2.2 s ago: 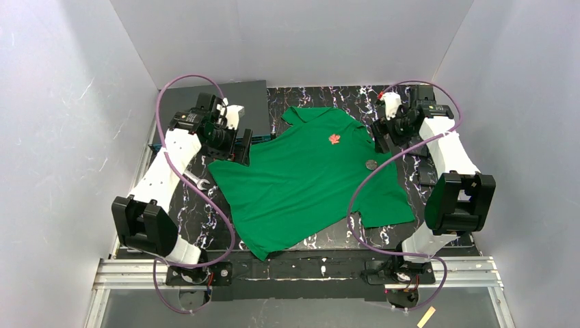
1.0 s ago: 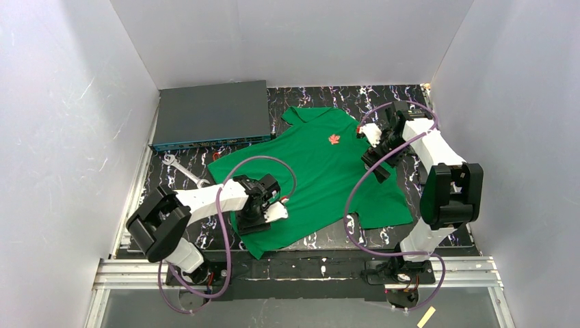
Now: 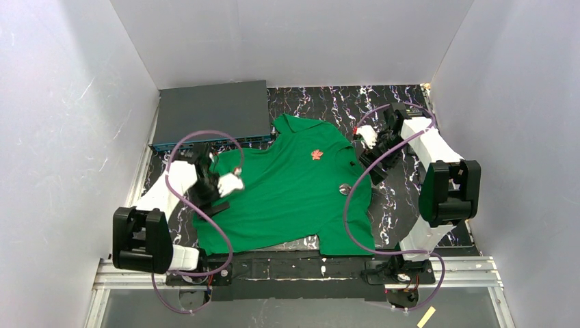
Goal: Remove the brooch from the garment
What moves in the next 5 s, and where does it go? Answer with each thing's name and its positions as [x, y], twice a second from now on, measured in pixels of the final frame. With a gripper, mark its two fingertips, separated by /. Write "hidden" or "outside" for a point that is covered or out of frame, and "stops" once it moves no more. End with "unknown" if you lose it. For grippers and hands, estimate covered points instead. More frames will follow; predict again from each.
robot's left gripper: [204, 202]/[209, 221] [219, 145]/[239, 160] [220, 136]/[243, 146] [220, 137]/[244, 146] [222, 138]/[244, 147] [224, 138]/[246, 148] [247, 152]/[263, 165] [301, 176]/[302, 190] [335, 173]/[335, 184] [342, 173]/[342, 182] [345, 174]/[345, 180]
robot's right gripper: [373, 184]/[384, 170] [349, 193]/[353, 179] [343, 197]/[348, 183] [344, 195]/[348, 184] [347, 184]/[350, 177] [352, 180]/[353, 178] [348, 181]/[349, 181] stops

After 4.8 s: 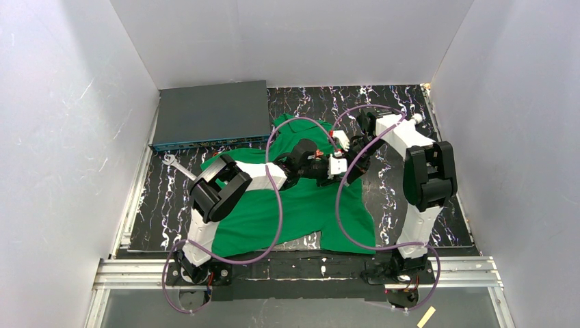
robot's right gripper: [348, 182]/[348, 182] [349, 181]/[350, 179] [360, 175]/[365, 172] [354, 184]/[358, 181] [352, 183]/[354, 181] [351, 184]/[354, 182] [351, 184]/[353, 182] [350, 185]/[352, 183] [351, 185]/[351, 184] stops

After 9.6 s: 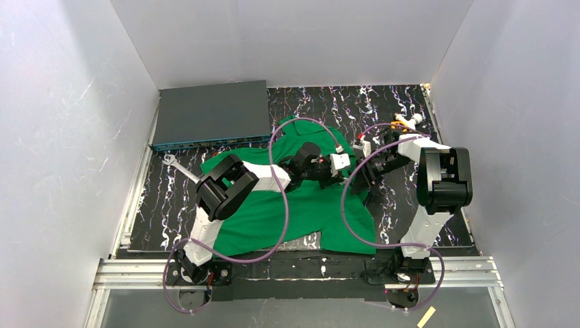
round silver brooch: [345, 182] hidden hidden hidden hidden [327, 142] stops
robot's left gripper: [345, 179]/[345, 179] [345, 178]/[345, 178] [344, 176]/[344, 176] [340, 169]/[340, 169] [330, 147]/[330, 147] [322, 137]/[322, 137] stops
robot's right gripper: [350, 193]/[355, 191] [349, 193]/[350, 193] [349, 195]/[349, 195] [350, 196]/[351, 196] [349, 181]/[357, 173] [341, 152]/[351, 141] [325, 147]/[332, 139] [323, 143]/[328, 138] [323, 144]/[326, 141] stops

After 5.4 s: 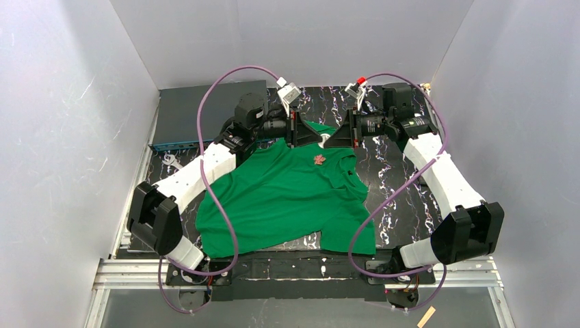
round silver brooch: [324, 140] [325, 141] [326, 141] [328, 141] [329, 141] [330, 141] [332, 141] [333, 140] [336, 139] [345, 137] [374, 134]
robot's left gripper: [323, 139]/[323, 139] [324, 140]/[324, 140] [325, 140]/[325, 140] [325, 140]/[325, 140] [326, 137]/[326, 137] [322, 137]/[322, 137] [327, 138]/[327, 138] [330, 139]/[330, 139] [331, 138]/[331, 138] [326, 133]/[332, 139] [280, 127]/[298, 135]
robot's right gripper: [324, 144]/[325, 143] [325, 144]/[326, 144] [327, 144]/[327, 144] [329, 144]/[329, 144] [330, 142]/[331, 142] [342, 130]/[345, 132] [340, 130]/[343, 131] [340, 131]/[341, 131] [339, 135]/[339, 135] [339, 137]/[339, 137] [360, 130]/[360, 130]

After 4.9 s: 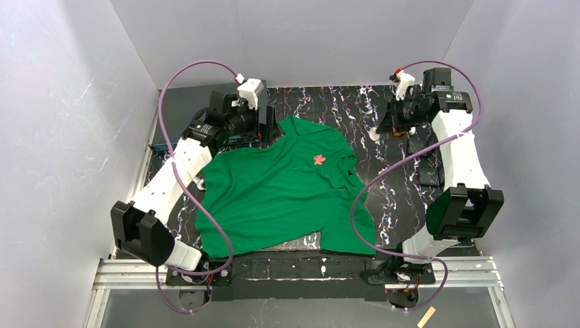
robot's left gripper: [260, 125]/[282, 133] [249, 122]/[273, 130] [250, 124]/[274, 132] [250, 124]/[274, 131] [249, 124]/[273, 131] [252, 124]/[275, 132] [260, 129]/[281, 138] [264, 145]/[282, 155] stops
robot's right gripper: [378, 130]/[378, 130] [413, 133]/[413, 133] [420, 138]/[420, 138] [421, 144]/[421, 144] [419, 142]/[422, 140] [412, 145]/[420, 141] [388, 133]/[403, 127] [326, 150]/[333, 145] [321, 161]/[327, 159] [319, 163]/[327, 161] [318, 161]/[322, 160]

